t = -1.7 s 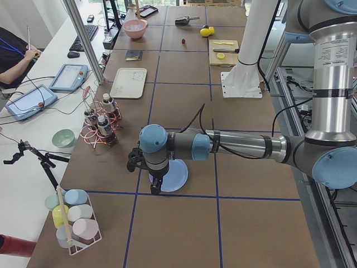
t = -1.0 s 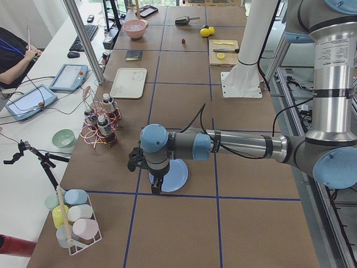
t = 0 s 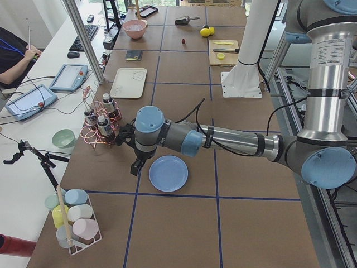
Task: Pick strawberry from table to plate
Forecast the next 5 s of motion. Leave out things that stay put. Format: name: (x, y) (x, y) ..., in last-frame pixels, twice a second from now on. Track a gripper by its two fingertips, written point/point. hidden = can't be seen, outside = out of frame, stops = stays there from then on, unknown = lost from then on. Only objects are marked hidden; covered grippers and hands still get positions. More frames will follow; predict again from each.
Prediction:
blue plate: (168, 174) (168, 174) (168, 174) (168, 174) (168, 174) (169, 171) (169, 166) (170, 161) (161, 124) (164, 105) (172, 94)
robot's left gripper: (139, 173)/(150, 156) (130, 165)/(144, 150) (140, 172)/(151, 158) (149, 184)/(153, 175) (157, 191)/(159, 184) (161, 195)/(164, 187) (164, 193)/(166, 187) (163, 177)/(163, 177) (155, 136)/(155, 136) (159, 99)/(159, 99) (173, 88)/(173, 88)

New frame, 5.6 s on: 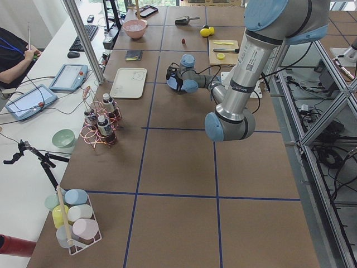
robot's left gripper: (178, 91)/(178, 91) (177, 93)/(178, 90) (160, 97)/(167, 88) (128, 125)/(138, 114) (133, 172)/(142, 155) (158, 194)/(165, 174) stops
robot's right gripper: (184, 5)/(183, 1) (184, 5)/(182, 1) (181, 4)/(178, 0) (178, 11)/(175, 7) (175, 17)/(173, 13) (177, 27)/(176, 22) (182, 39)/(180, 34) (183, 44)/(182, 39) (184, 46)/(183, 41) (185, 47)/(183, 43) (184, 46)/(183, 45)

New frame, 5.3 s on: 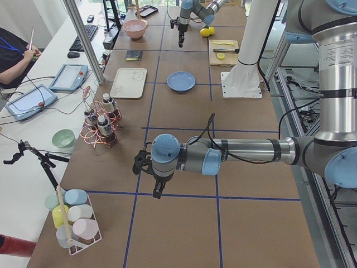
red strawberry: (181, 45) (181, 59) (182, 72) (182, 80) stops
robot's left gripper: (159, 193)/(166, 173) (160, 195)/(166, 175) (161, 196)/(167, 176) (161, 196)/(167, 176) (160, 196)/(167, 176) (160, 196)/(167, 176) (161, 196)/(167, 176) (162, 199)/(168, 179) stops
robot's right gripper: (181, 51)/(180, 49) (180, 61)/(180, 59) (180, 77)/(181, 74) (181, 85)/(182, 82) (180, 85)/(181, 82) (178, 83)/(179, 77) (167, 63)/(167, 56) (163, 32)/(161, 27) (177, 17)/(175, 11) (183, 11)/(182, 7) (185, 9)/(184, 5)

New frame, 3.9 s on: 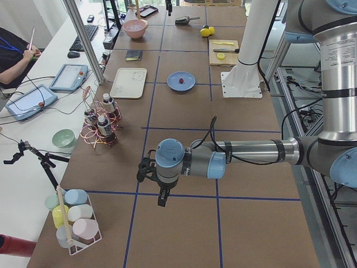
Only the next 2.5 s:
robot's right gripper: (173, 19)/(171, 14) (182, 13)/(181, 8) (184, 9)/(183, 5) stops

